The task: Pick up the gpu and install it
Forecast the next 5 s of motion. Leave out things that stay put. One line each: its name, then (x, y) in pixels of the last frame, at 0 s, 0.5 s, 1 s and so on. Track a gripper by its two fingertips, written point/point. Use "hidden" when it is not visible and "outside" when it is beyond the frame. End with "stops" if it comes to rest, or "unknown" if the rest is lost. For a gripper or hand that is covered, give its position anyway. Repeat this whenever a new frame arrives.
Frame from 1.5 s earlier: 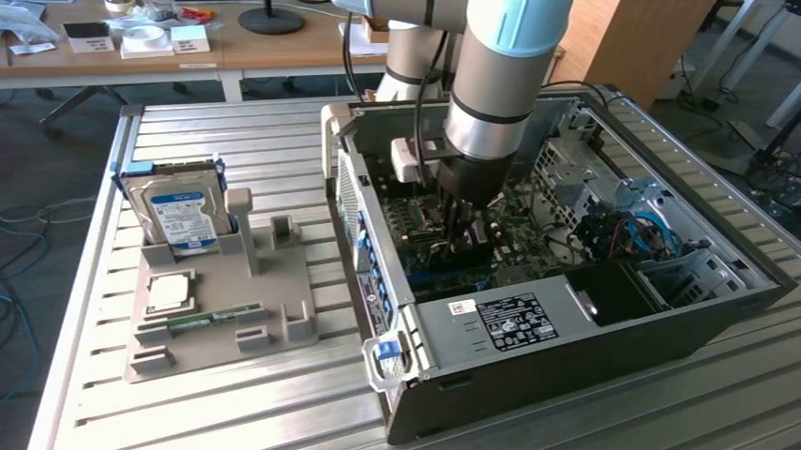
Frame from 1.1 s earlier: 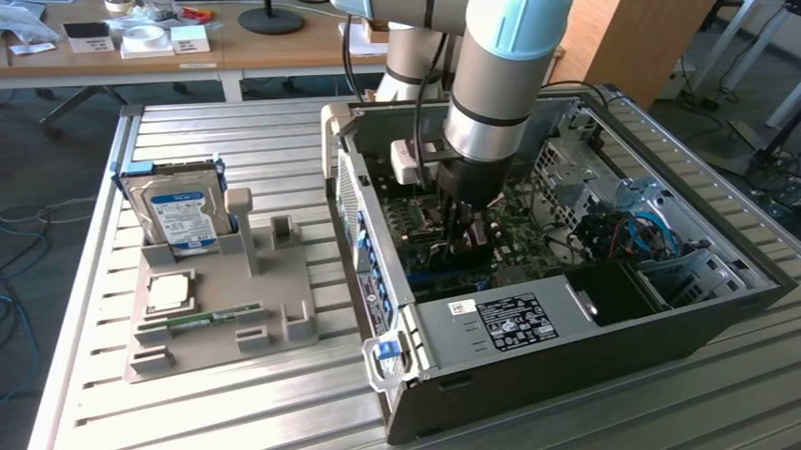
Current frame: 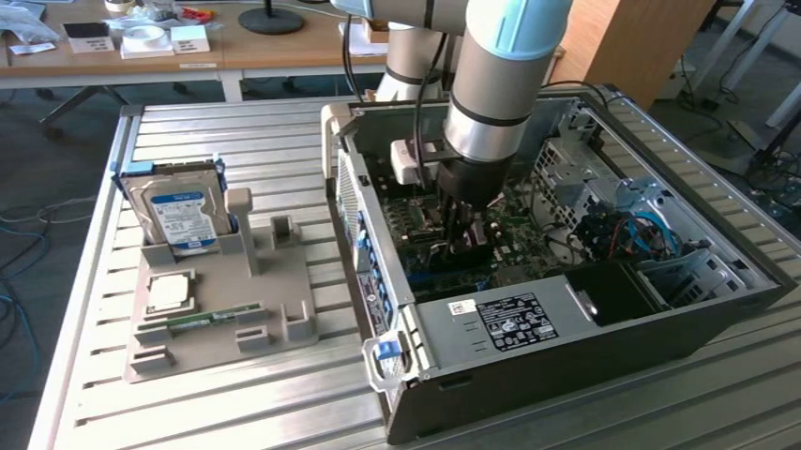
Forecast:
gripper: (448, 247)/(451, 257) (447, 247)/(451, 258) (446, 242)/(453, 262) (445, 239)/(454, 264) (446, 236)/(455, 261) (447, 230)/(457, 255) (449, 224)/(459, 249) (450, 219)/(461, 244) (452, 213)/(462, 239) stops

